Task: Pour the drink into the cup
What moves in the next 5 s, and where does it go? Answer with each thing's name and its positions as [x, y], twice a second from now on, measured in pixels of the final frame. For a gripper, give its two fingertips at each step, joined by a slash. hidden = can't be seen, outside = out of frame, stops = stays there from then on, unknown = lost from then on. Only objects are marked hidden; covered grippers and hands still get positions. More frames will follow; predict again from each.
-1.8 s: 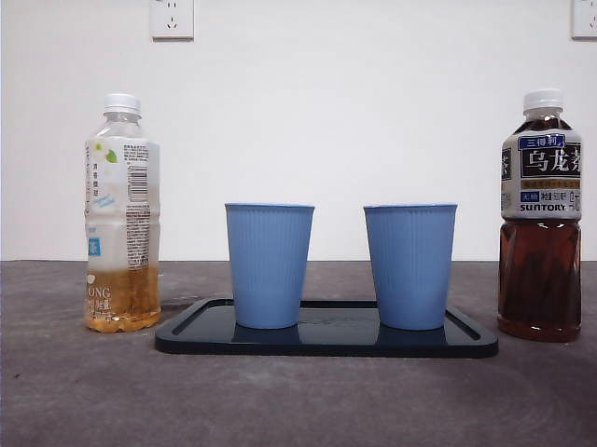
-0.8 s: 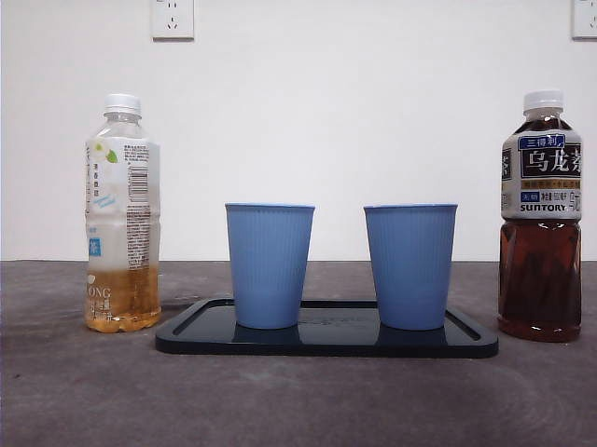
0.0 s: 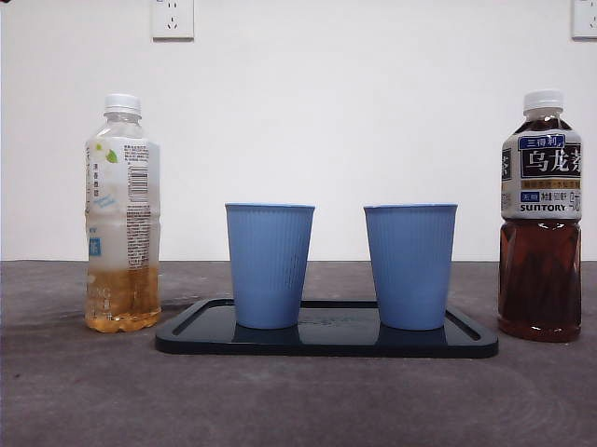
dark oolong tea bottle: [541, 218] [541, 218] [541, 218] [541, 218] [541, 218] [545, 219] [570, 167] [575, 121] [564, 108] [540, 116] [524, 131]
left gripper: outside outside outside [18, 25]/[0, 63] [26, 27]/[0, 66] [29, 27]/[0, 66] [18, 7]/[0, 48] [13, 15]/[0, 55] [14, 24]/[0, 63] [19, 25]/[0, 64] [24, 23]/[0, 63]
right gripper: outside outside outside [507, 145]/[593, 162] [490, 189]/[573, 202] [500, 192]/[559, 199] [525, 160]/[575, 153] [541, 137]/[575, 119] [547, 142]/[566, 120] [532, 159]/[546, 135] [516, 174]/[531, 149]

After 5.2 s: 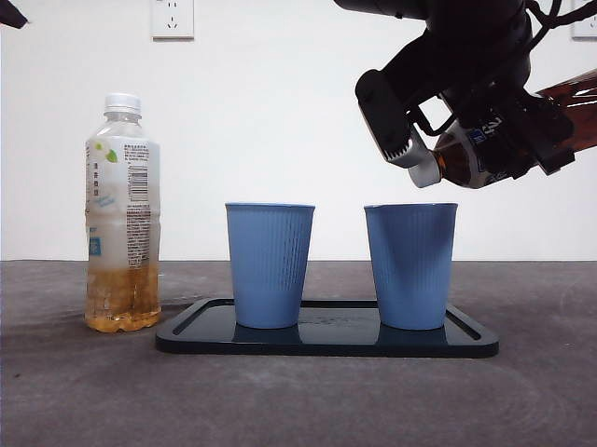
dark oolong tea bottle: [523, 136] [525, 131] [552, 90] [571, 139] [565, 199] [563, 217] stops
clear bottle of amber tea: [122, 217] [122, 217] [122, 217] [122, 217] [122, 217] [122, 217] [122, 217] [122, 217] [126, 217] [134, 216] [132, 216]
left gripper: [26, 22]/[0, 62] [28, 23]/[0, 63] [23, 30]/[0, 69] [21, 32]/[0, 71] [21, 32]/[0, 71] [24, 29]/[0, 69] [17, 36]/[0, 76] [94, 71]/[26, 109] [136, 157]/[72, 181] [171, 201]/[121, 215] [175, 220]/[123, 229]
right gripper: [517, 179]/[530, 154] [518, 173]/[530, 148] [523, 113]/[557, 96] [519, 126]/[576, 115] [520, 178]/[578, 182] [517, 191]/[579, 196] [533, 126]/[592, 140] [565, 36]/[595, 61] outside outside outside

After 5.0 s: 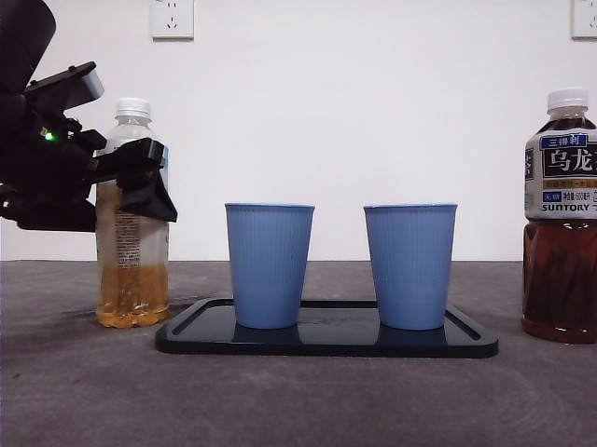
clear bottle of amber tea: [132, 216] [130, 215] [102, 167] [96, 134] [106, 145] [111, 159] [114, 156] [118, 153] [115, 144] [97, 90] [64, 21]
left gripper: [175, 220]/[123, 229] [167, 220]/[124, 225] [143, 173]/[101, 171] [130, 149]/[96, 135] [125, 173]/[108, 152] [119, 193]/[121, 177] [117, 192]/[131, 181] [120, 191]/[137, 182] [119, 182]/[134, 172] [110, 119]/[106, 101] [109, 24]/[70, 8]

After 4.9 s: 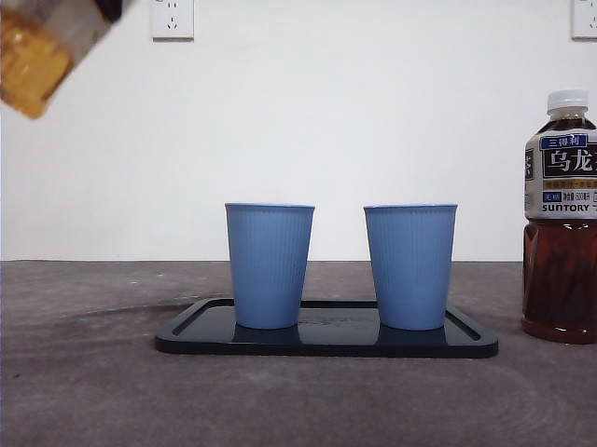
clear bottle of amber tea: [71, 15] [38, 46] [67, 118] [86, 183] [92, 215] stops
left gripper: [116, 22]/[79, 5] [82, 31]/[33, 21] [110, 119]/[56, 118] [128, 192]/[72, 196] [133, 218]/[76, 223] [137, 191]/[64, 199] [109, 111]/[31, 122] outside outside outside outside

